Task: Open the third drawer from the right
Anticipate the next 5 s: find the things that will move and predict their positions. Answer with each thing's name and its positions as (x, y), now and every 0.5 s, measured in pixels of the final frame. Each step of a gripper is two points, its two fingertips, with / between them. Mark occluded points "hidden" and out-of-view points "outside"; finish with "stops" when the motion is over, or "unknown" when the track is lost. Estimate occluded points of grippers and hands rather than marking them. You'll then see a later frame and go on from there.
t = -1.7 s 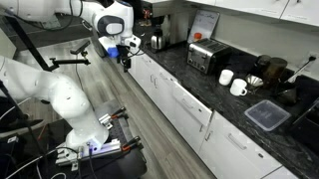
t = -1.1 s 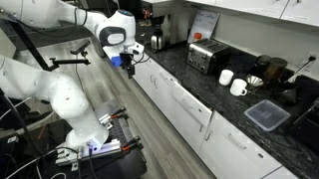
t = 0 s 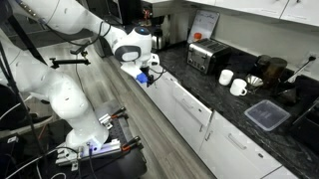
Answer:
gripper: (148, 86)/(138, 80) (152, 87)/(140, 82) (152, 87)/(140, 82) (160, 85)/(147, 82) (168, 83)/(155, 84) (172, 84)/(159, 87) (172, 84)/(159, 87) (172, 84)/(159, 87) (176, 87)/(164, 92) (180, 91)/(170, 97) (184, 92)/(174, 99)

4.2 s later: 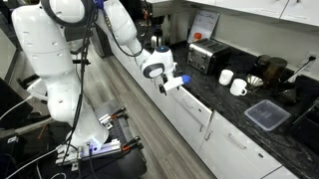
gripper: (177, 89)/(166, 94) (182, 92)/(172, 98) (186, 93)/(176, 100) (191, 94)/(182, 101) (192, 95)/(183, 102) (193, 95)/(184, 102) (192, 95)/(183, 103) (191, 94)/(182, 101) (189, 93)/(181, 101) (185, 95)/(177, 102) (181, 96)/(173, 103)

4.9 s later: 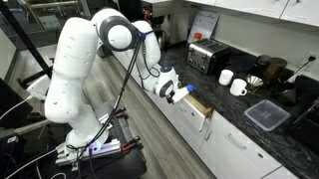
white drawer with wooden interior: (189, 106) (188, 107) (186, 108) (184, 108) (184, 108) (184, 109) (183, 109) (181, 110) (179, 111) stops
gripper: (182, 96)/(173, 103) (176, 97)/(166, 103) (169, 97)/(159, 100) (166, 98)/(155, 101) (169, 96)/(158, 100) (172, 98)/(162, 103) (167, 101)/(158, 106) (159, 102)/(150, 106) (163, 95)/(153, 99) (175, 83)/(163, 86) (175, 73)/(162, 75)

